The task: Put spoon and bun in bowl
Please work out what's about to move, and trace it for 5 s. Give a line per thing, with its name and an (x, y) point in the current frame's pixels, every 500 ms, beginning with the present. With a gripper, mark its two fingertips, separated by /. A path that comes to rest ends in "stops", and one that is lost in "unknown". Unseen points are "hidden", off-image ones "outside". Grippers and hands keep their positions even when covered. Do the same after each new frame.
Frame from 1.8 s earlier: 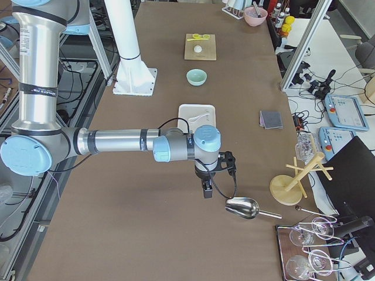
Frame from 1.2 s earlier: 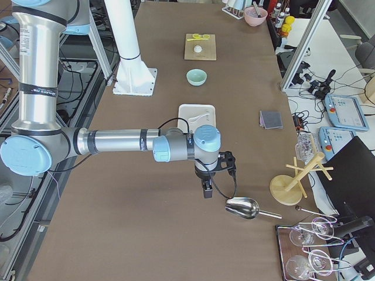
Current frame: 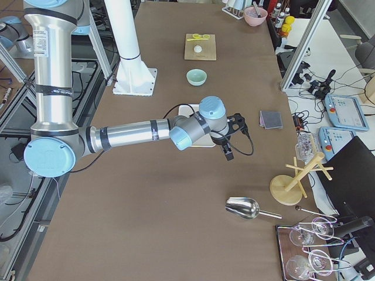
white spoon: hidden hidden (197, 118) (197, 118) (197, 118) (197, 115) (197, 107) (198, 95) (199, 79) stops
robot's left gripper: outside/(211, 2) (213, 12)/(208, 16) (212, 18)/(206, 22) (212, 19)/(207, 22) (213, 20)/(207, 23) (213, 20)/(207, 23) (213, 20)/(207, 23) (213, 20)/(207, 24) (212, 21)/(207, 24) stops
robot's right gripper: (221, 141)/(229, 157) (211, 119)/(217, 133) (205, 107)/(213, 118) (200, 110)/(208, 118) (199, 115)/(206, 122) (202, 115)/(205, 118) (203, 111)/(204, 112) (201, 91)/(202, 93) (202, 78)/(201, 79) (204, 74)/(203, 75) (209, 69)/(204, 74)

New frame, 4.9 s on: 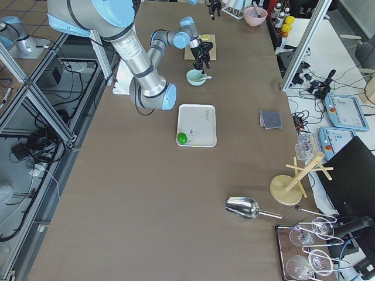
white bun: hidden hidden hidden hidden (200, 48) (199, 54) (197, 60) (196, 67) (196, 70) (197, 73) (197, 76)
robot's left gripper: (213, 23)/(208, 26) (211, 32)/(207, 35) (205, 46)/(199, 49) (198, 50)/(193, 53) (197, 53)/(195, 54) (201, 51)/(200, 51) (201, 59)/(200, 60) (194, 70)/(193, 70) (196, 71)/(193, 71) (201, 64)/(197, 65) (208, 46)/(203, 47)
robot's right gripper: (208, 70)/(204, 74) (213, 66)/(208, 75) (221, 74)/(221, 85) (225, 82)/(227, 94) (228, 86)/(231, 99) (232, 100)/(237, 114) (232, 120)/(239, 135) (232, 127)/(240, 144) (233, 129)/(241, 145) (225, 148)/(231, 166) (212, 165)/(217, 184)

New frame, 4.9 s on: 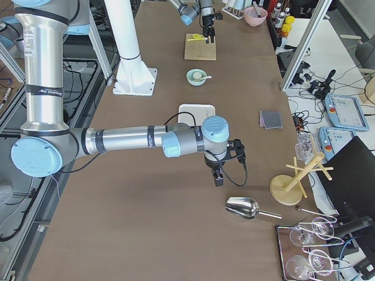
robot's left gripper: (207, 49)/(202, 49) (211, 25)/(205, 27) (212, 8)/(206, 11) (204, 3)/(201, 7) (200, 3)/(197, 7) outside/(195, 4) stops
robot's right gripper: (213, 163)/(218, 182) (210, 176)/(215, 195) (210, 183)/(215, 202) (208, 185)/(212, 205) (205, 184)/(207, 204) (199, 180)/(200, 200) (194, 176)/(194, 196) stops

